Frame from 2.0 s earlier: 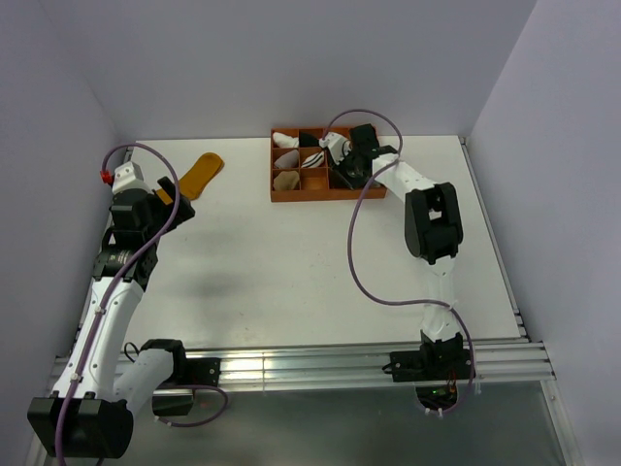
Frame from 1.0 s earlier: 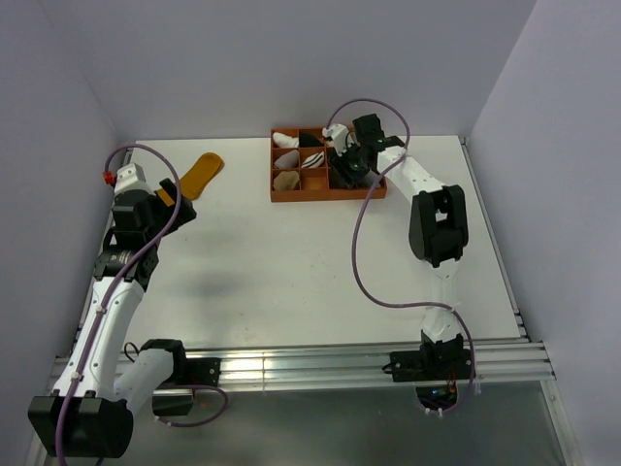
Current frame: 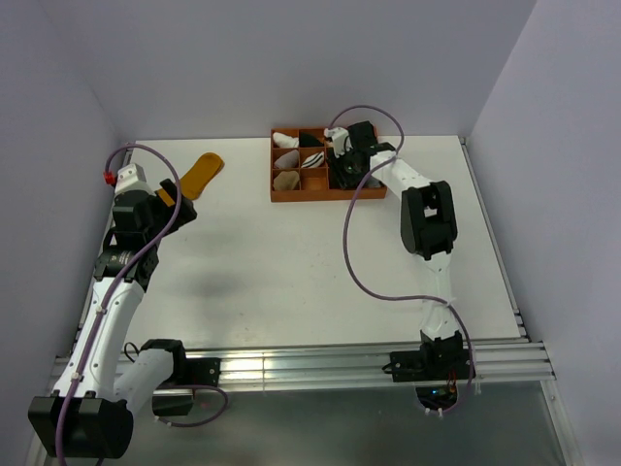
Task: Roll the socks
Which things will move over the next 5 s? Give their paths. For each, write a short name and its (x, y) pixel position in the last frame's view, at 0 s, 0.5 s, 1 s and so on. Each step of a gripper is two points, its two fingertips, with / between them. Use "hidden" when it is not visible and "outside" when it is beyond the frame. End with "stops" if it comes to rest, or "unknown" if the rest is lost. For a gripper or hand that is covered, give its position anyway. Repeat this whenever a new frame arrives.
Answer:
mustard sock with striped cuff: (183, 187) (183, 187) (183, 187) (184, 188) (188, 194) (195, 218) (211, 244) (239, 250) (267, 255) (277, 257) (278, 255)
robot's left gripper: (159, 216)/(189, 201) (163, 215)/(192, 199) (153, 193)/(178, 173) (143, 203)/(164, 183) (150, 206)/(168, 187) (214, 262)/(235, 242) (216, 239)/(244, 225) (228, 257)/(256, 248) (299, 269)/(326, 265) (284, 262)/(311, 268) (294, 272)/(313, 282)
robot's right gripper: (337, 186)/(346, 180) (352, 141)/(375, 134) (378, 191)/(408, 190) (360, 235)/(383, 230) (359, 239)/(381, 231) (358, 243)/(380, 235) (347, 252)/(367, 242) (342, 259)/(363, 248) (345, 256)/(367, 245) (370, 241)/(393, 237) (369, 245)/(392, 245)

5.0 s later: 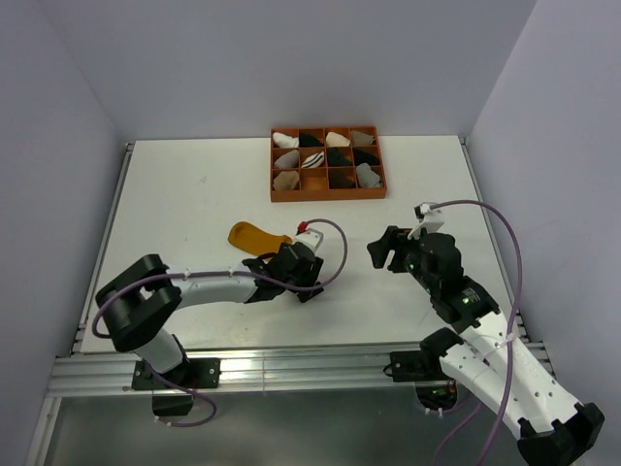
mustard sock with striped cuff: (278, 255) (294, 248) (294, 248) (294, 248) (295, 249) (295, 250) (293, 249) (291, 248) (288, 247) (285, 247) (282, 247)
robot's left gripper: (292, 272)/(312, 282) (316, 261)/(335, 271) (312, 269)/(330, 281) (323, 277)/(335, 291) (330, 283)/(332, 285) (331, 282)/(331, 282) (323, 280)/(323, 280) (330, 279)/(330, 279) (330, 280)/(330, 280) (329, 281)/(330, 280) (315, 276)/(324, 276)
robot's right gripper: (369, 245)/(392, 244) (370, 245)/(393, 245) (368, 246)/(391, 246) (369, 246)/(392, 246) (369, 246)/(392, 246) (359, 252)/(380, 251) (336, 266)/(352, 265) (336, 271)/(348, 272) (333, 270)/(339, 271) (330, 268)/(332, 269) (322, 264)/(323, 264)

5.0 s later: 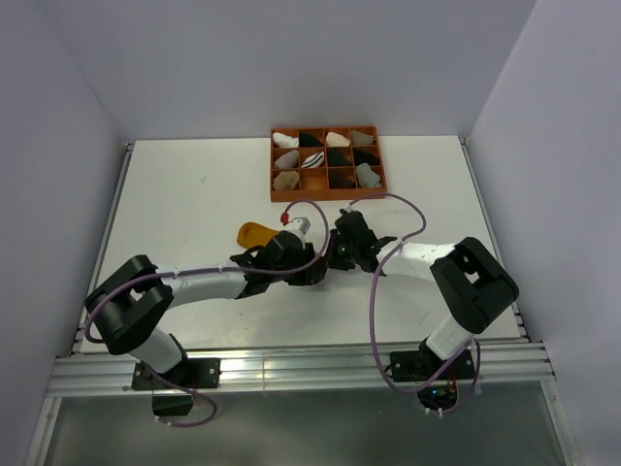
robot's left gripper: (315, 276)/(323, 276) (309, 269)/(317, 272) (317, 272)/(321, 273) (309, 269)/(311, 270) (310, 267)/(320, 273) (314, 275)/(321, 281) (314, 273)/(323, 280) (314, 273)/(316, 274) (323, 270)/(323, 270) (317, 277)/(317, 277) (319, 279)/(319, 279)
robot's right gripper: (322, 264)/(323, 264) (321, 264)/(322, 264) (319, 264)/(320, 265) (319, 265)/(320, 265) (319, 265)/(320, 265) (319, 264)/(320, 264) (320, 264)/(320, 264) (321, 263)/(321, 263) (331, 242)/(342, 244) (338, 254)/(348, 257) (326, 270)/(339, 275)

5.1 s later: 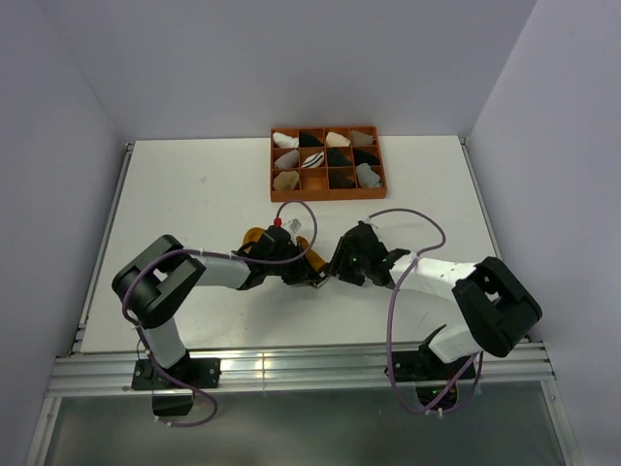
robot's left gripper: (320, 279)/(320, 279) (321, 279)/(321, 279) (322, 280)/(322, 280) (307, 268)/(324, 270) (314, 268)/(331, 276) (317, 273)/(328, 278) (323, 273)/(323, 273) (316, 269)/(316, 269) (314, 274)/(314, 274) stops
robot's right gripper: (326, 271)/(340, 276) (323, 261)/(335, 268) (330, 270)/(331, 270) (330, 262)/(330, 262) (328, 263)/(328, 263) (328, 261)/(328, 261) (330, 261)/(330, 261) (324, 246)/(336, 252) (324, 247)/(335, 254) (320, 257)/(331, 263) (317, 263)/(327, 268)

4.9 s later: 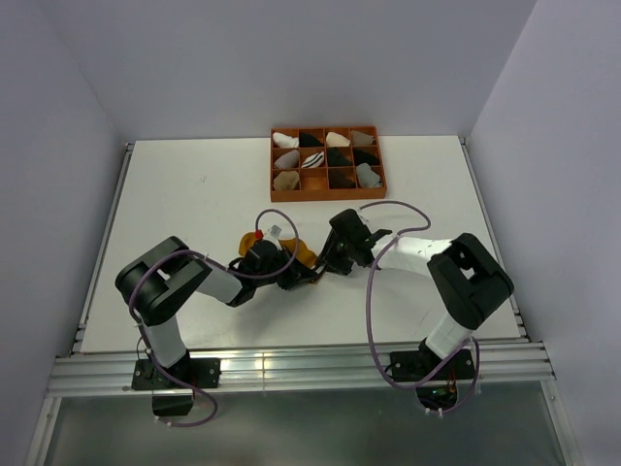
robot's left gripper: (316, 275)/(316, 275) (316, 276)/(318, 275) (303, 270)/(320, 270) (307, 270)/(324, 277) (315, 269)/(328, 276) (311, 269)/(323, 274) (319, 270)/(319, 270) (306, 267)/(306, 267) (310, 269)/(310, 269) stops
robot's right gripper: (316, 263)/(327, 269) (320, 264)/(322, 265) (320, 262)/(323, 263) (320, 262)/(323, 263) (320, 262)/(322, 263) (321, 262)/(323, 262) (322, 259)/(327, 261) (324, 235)/(338, 242) (312, 248)/(329, 256) (314, 255)/(328, 262) (321, 258)/(321, 258)

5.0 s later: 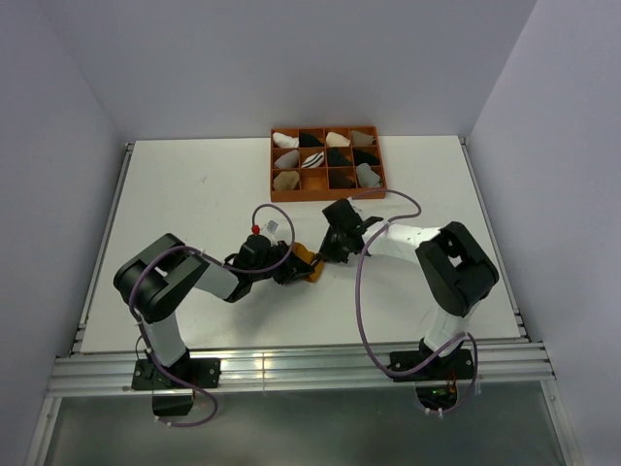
robot's left gripper: (312, 271)/(314, 269) (301, 269)/(316, 270) (310, 270)/(326, 278) (315, 270)/(327, 277) (314, 271)/(319, 273) (312, 269)/(312, 269) (302, 271)/(302, 271) (305, 272)/(305, 272) (304, 273)/(304, 273) (297, 272)/(308, 267) (306, 272)/(320, 274)
robot's right gripper: (321, 258)/(321, 258) (324, 258)/(324, 258) (323, 258)/(323, 258) (323, 259)/(323, 259) (323, 258)/(323, 258) (315, 244)/(332, 250) (314, 241)/(331, 249) (304, 254)/(321, 261) (310, 261)/(310, 261) (313, 260)/(314, 260) (314, 259)/(315, 260)

